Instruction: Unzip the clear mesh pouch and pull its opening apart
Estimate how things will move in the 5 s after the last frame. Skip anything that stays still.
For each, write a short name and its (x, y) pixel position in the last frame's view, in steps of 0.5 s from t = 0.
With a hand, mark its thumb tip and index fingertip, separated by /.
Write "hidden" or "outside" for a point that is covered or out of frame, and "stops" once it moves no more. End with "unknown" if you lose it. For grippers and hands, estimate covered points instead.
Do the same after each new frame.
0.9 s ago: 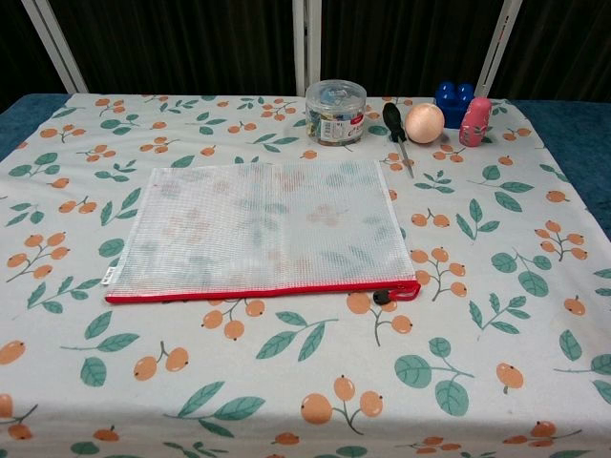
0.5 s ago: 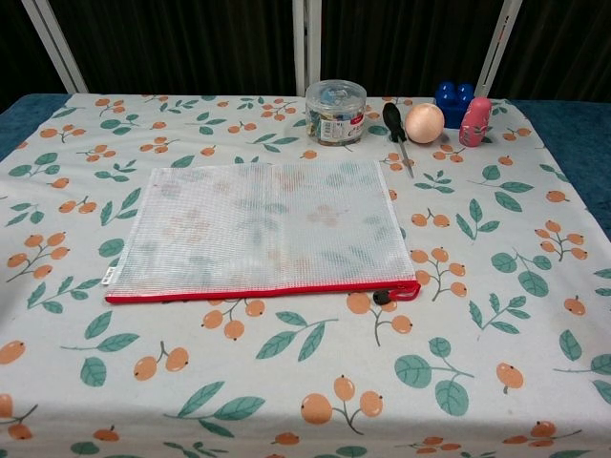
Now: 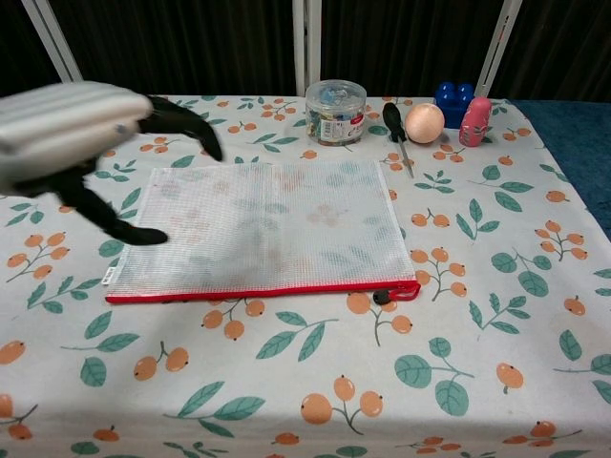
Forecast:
clear mesh pouch with red zipper: (264, 228) (264, 228) (259, 220) (251, 200) (248, 190) (248, 190) (248, 190) (248, 190) (231, 178) (214, 164) (211, 160)
left robot hand: (166, 238)/(221, 158) (275, 278)/(324, 216) (304, 283)/(343, 225) (297, 263)/(326, 216) (341, 266)/(357, 244) (365, 274)/(376, 260) (371, 281)/(376, 271) (368, 267)/(366, 260) (300, 160)/(294, 151) (224, 95)/(212, 87) (212, 82)/(202, 73)
right robot hand: outside outside outside outside outside outside outside outside outside (419, 80)/(411, 0) (269, 113)/(234, 48)

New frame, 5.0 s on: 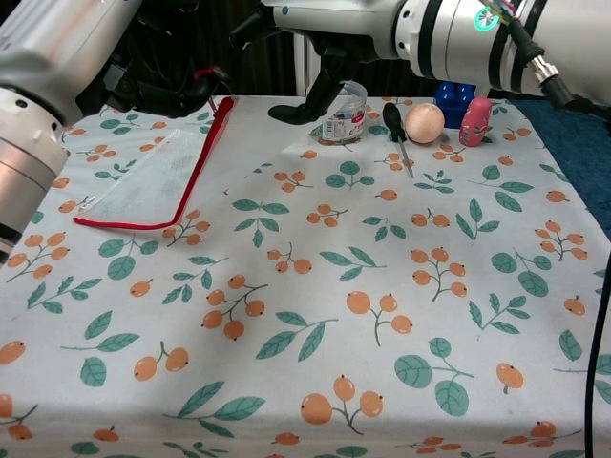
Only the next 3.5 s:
clear mesh pouch with red zipper: (211, 160) (215, 154) (225, 133) (234, 101) (258, 85) (264, 82) (280, 171) (310, 216)
left robot hand: (212, 82)/(202, 73) (200, 90)/(188, 84) (188, 108)/(177, 102) (176, 144)/(168, 136) (141, 187)/(133, 181) (110, 200)/(102, 194) (55, 169)/(47, 122) outside
right robot hand: (269, 113)/(234, 48) (233, 87)/(216, 70) (231, 35)/(221, 24) outside outside outside (348, 129)/(337, 122) (489, 191)/(436, 115)

